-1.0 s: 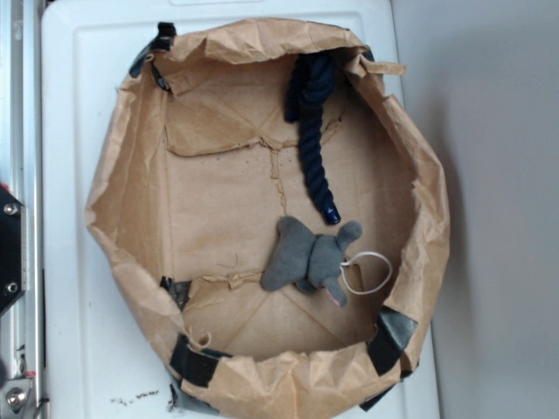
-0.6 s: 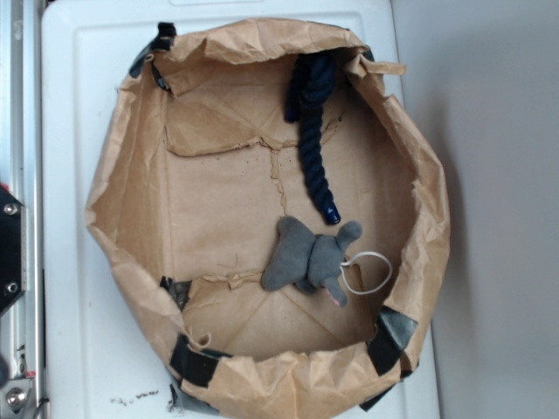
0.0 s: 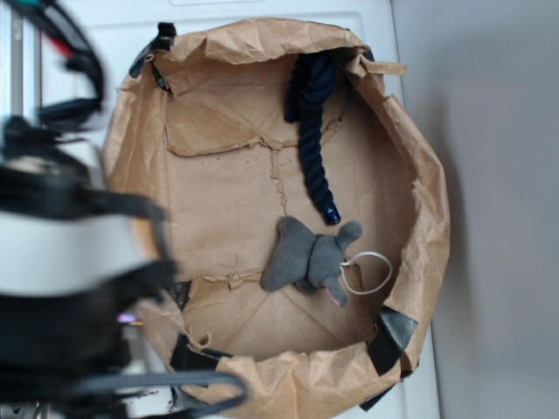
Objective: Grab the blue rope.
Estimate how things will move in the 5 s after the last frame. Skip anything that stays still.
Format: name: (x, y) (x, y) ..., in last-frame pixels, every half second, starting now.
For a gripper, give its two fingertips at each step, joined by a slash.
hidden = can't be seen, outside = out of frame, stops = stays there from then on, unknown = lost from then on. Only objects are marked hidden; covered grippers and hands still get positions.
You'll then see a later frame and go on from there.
black robot gripper: (109, 371)/(105, 258) (228, 314)/(224, 196) (252, 302)/(248, 183) (287, 256)/(252, 155) (323, 209)/(255, 127) (328, 197)/(264, 121) (329, 188)/(273, 121) (332, 184)/(279, 129) (335, 181)/(284, 136) (328, 185)/(283, 141) (320, 185)/(256, 125)

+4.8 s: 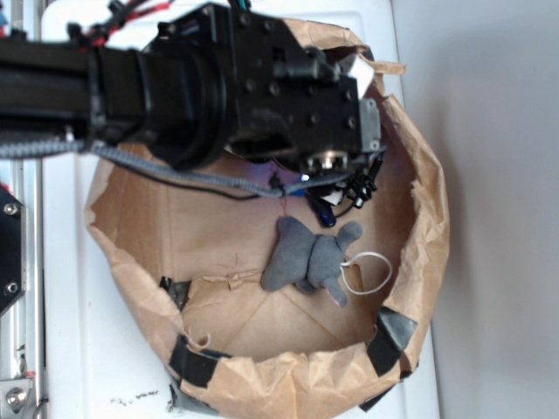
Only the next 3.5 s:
dark blue rope: (312, 133) (312, 133) (313, 133) (314, 133) (316, 133) (317, 133) (306, 136) (286, 118)
gray plush animal: (310, 260) (310, 260) (310, 260) (310, 260) (310, 260) (310, 262) (308, 273) (303, 265)
black robot gripper: (328, 192)/(273, 134) (314, 181)/(241, 119) (327, 189)/(251, 133) (339, 197)/(261, 146) (343, 196)/(278, 157) (331, 183)/(298, 163) (307, 179)/(280, 161) (281, 168)/(252, 144)

